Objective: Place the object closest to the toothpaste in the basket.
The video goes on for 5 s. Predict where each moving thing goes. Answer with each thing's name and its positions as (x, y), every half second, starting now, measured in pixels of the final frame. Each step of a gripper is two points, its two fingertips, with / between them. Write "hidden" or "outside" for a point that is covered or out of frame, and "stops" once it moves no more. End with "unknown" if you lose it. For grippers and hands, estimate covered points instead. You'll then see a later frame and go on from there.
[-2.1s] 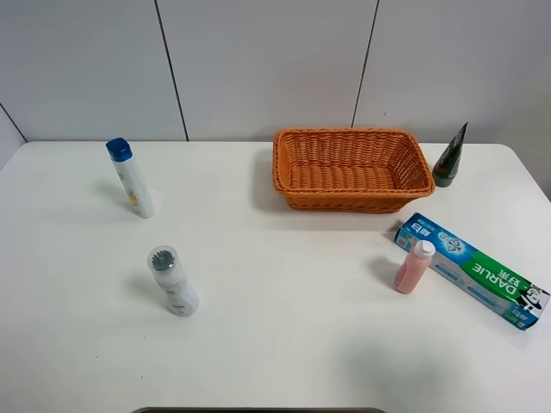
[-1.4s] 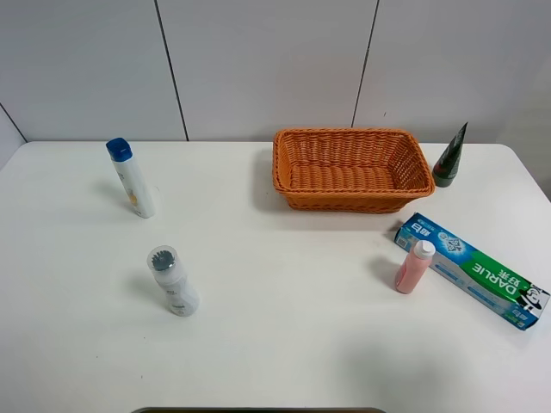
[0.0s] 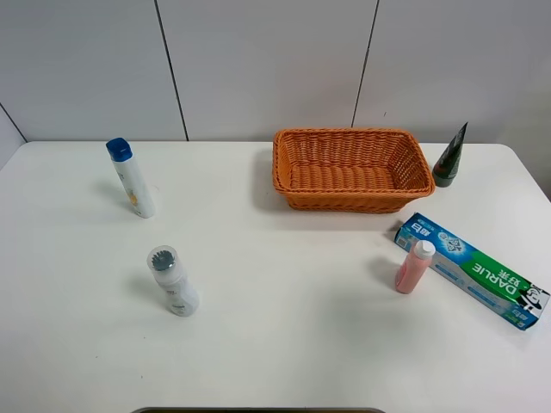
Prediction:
pink bottle with white cap: (414, 267) (414, 267) (414, 267) (414, 267) (414, 267) (414, 267) (413, 268) (413, 268) (422, 246) (434, 217) (440, 148)
black robot gripper: outside (486, 229)/(549, 260) (432, 231)/(507, 258) (403, 241)/(470, 264) (389, 251)/(452, 272) (383, 260)/(443, 279) (400, 266)/(425, 275) (400, 266)/(423, 274) (408, 244)/(433, 252) (420, 216)/(447, 225) (426, 149)/(456, 156)

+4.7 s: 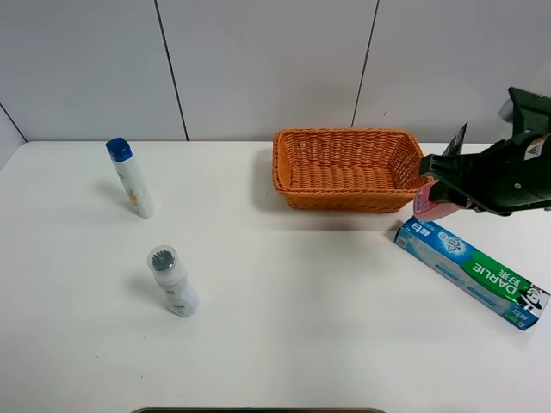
pink bottle with white cap: (443, 200) (438, 119) (396, 117) (367, 136) (358, 151) (355, 165) (350, 165) stops
black robot gripper: (430, 200)/(459, 208) (425, 121)/(455, 126) (382, 120)/(407, 121) (356, 140)/(378, 141) (348, 155)/(369, 155) (344, 168)/(365, 169) (337, 171)/(370, 171) (330, 171)/(375, 171) (330, 153)/(382, 153) (338, 119)/(397, 118) (349, 81)/(418, 78)

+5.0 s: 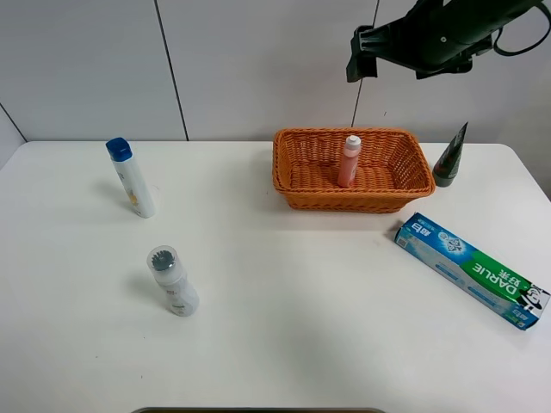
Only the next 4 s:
black robot gripper: (349, 81)/(418, 78) (400, 53)/(485, 46) outside outside outside outside outside outside outside

